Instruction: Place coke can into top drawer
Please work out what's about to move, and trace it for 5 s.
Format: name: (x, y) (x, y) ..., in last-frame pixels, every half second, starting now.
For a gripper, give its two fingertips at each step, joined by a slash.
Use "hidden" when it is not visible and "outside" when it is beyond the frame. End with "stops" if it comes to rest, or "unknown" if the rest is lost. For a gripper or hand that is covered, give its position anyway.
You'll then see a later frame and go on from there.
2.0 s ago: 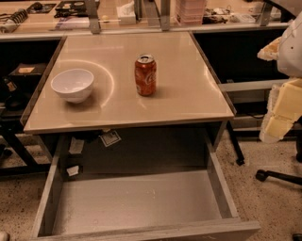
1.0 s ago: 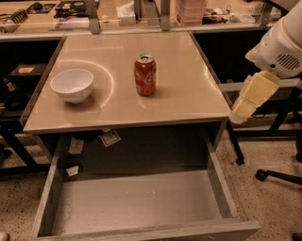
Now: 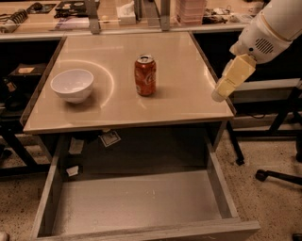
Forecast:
robot gripper with yellow fingers: (216, 98)/(231, 50) (203, 97)/(218, 51) (185, 87)/(201, 43) (179, 84)/(195, 43) (176, 86)/(192, 45) (166, 88)/(180, 50) (156, 90)/(168, 55) (154, 90)/(165, 55) (150, 91)/(160, 54) (145, 91)/(153, 55) (142, 91)/(149, 56)

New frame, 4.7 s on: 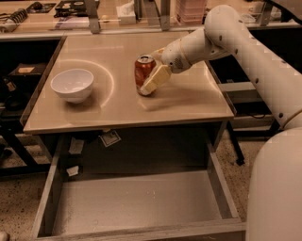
red coke can: (145, 75) (145, 75) (145, 75) (144, 74) (145, 74) (148, 75) (152, 78) (157, 86) (161, 96) (166, 108) (170, 126)
robot gripper with yellow fingers: (143, 91)/(150, 56) (141, 91)/(148, 57) (138, 88)/(145, 61) (138, 84)/(143, 64) (139, 84)/(144, 64) (141, 86)/(147, 65) (145, 89)/(151, 67) (149, 98)/(156, 75) (152, 107)/(160, 84) (156, 120)/(165, 95) (159, 138)/(168, 113)

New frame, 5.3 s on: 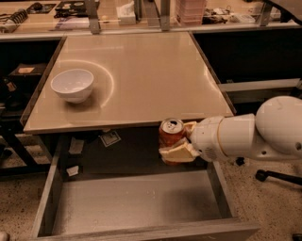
red coke can: (172, 141) (171, 162) (169, 165) (161, 169) (158, 168) (157, 167) (158, 168) stops
robot gripper with yellow fingers: (160, 152)/(170, 128) (160, 173)/(169, 150) (158, 175)/(168, 153) (151, 178)/(161, 158) (148, 176)/(158, 158) (146, 175)/(157, 157) (147, 175)/(158, 159) (147, 175)/(159, 159) (148, 174)/(159, 159) (148, 174)/(159, 159) (146, 181)/(166, 155)

